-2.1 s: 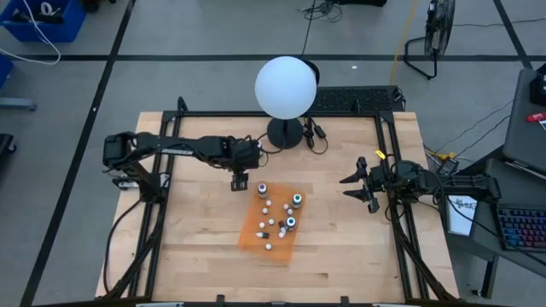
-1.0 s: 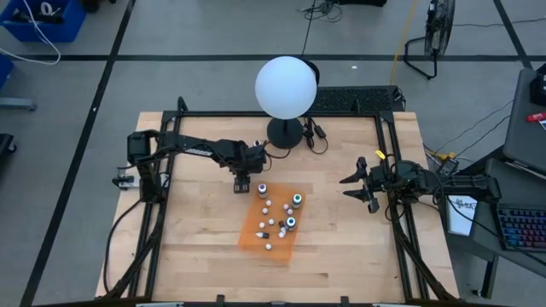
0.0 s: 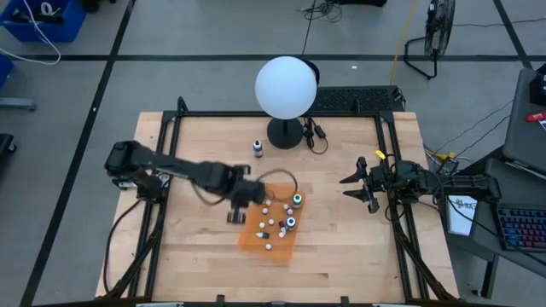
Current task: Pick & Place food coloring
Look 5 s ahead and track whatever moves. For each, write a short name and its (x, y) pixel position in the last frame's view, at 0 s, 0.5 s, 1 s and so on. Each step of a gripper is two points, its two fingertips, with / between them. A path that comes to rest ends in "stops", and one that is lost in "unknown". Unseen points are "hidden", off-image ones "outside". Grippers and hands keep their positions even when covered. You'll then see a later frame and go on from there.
robot's left gripper: (249, 195)/(248, 199) (254, 226)/(253, 230) (255, 232)/(254, 236) (257, 223)/(253, 239) (253, 156)/(254, 172) (257, 135)/(257, 148) (259, 138)/(258, 151) (258, 144)/(257, 156) (258, 147)/(258, 155) (259, 146)/(259, 155) (275, 185)/(272, 194)

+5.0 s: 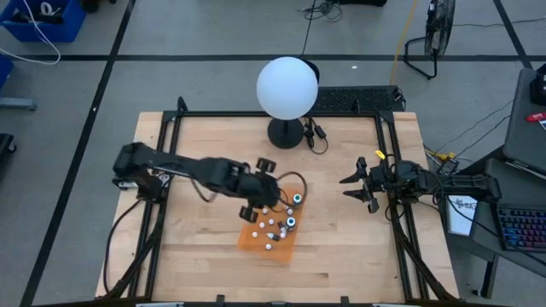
robot's left gripper: (275, 185)/(272, 194) (280, 190)/(277, 198) (283, 195)/(281, 203) (282, 190)/(280, 202) (269, 164)/(264, 188) (224, 159)/(222, 179) (217, 161)/(218, 179) stops

